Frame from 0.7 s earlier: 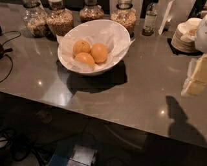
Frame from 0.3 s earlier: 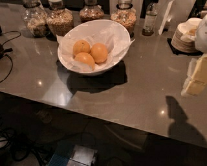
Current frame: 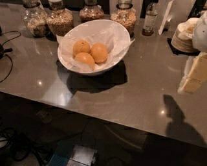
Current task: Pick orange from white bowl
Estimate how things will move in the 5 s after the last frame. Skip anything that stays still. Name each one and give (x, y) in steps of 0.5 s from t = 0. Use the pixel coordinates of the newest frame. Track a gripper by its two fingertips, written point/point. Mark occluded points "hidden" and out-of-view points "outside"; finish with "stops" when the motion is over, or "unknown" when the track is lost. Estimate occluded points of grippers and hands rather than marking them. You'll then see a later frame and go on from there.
robot gripper: (183, 93)/(180, 36) (163, 79)/(164, 24) (145, 65)/(146, 12) (126, 52)/(128, 3) (109, 44)/(112, 1) (102, 42)/(103, 4) (101, 41)/(100, 9) (103, 45)/(99, 16) (104, 49)/(99, 23) (106, 62)/(99, 31) (104, 66)/(98, 35)

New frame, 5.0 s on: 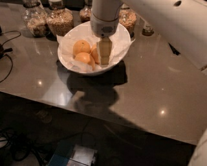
orange: (99, 53) (99, 53) (99, 53) (99, 53) (99, 53) (99, 53) (99, 53) (99, 53) (100, 54) (103, 52) (112, 45)
robot gripper: (104, 66)/(98, 35) (101, 61)/(96, 33) (101, 57)/(96, 32) (103, 56)/(99, 33) (102, 58)/(99, 36) (101, 61)/(99, 39) (101, 65)/(99, 43) (100, 66)/(98, 45) (100, 66)/(99, 47) (103, 64)/(102, 46) (111, 59)/(108, 37)

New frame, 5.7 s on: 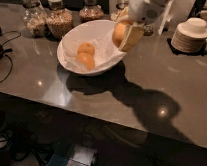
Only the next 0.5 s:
orange: (125, 35) (140, 29)
robot gripper: (122, 51)/(116, 25) (137, 49)/(126, 18)

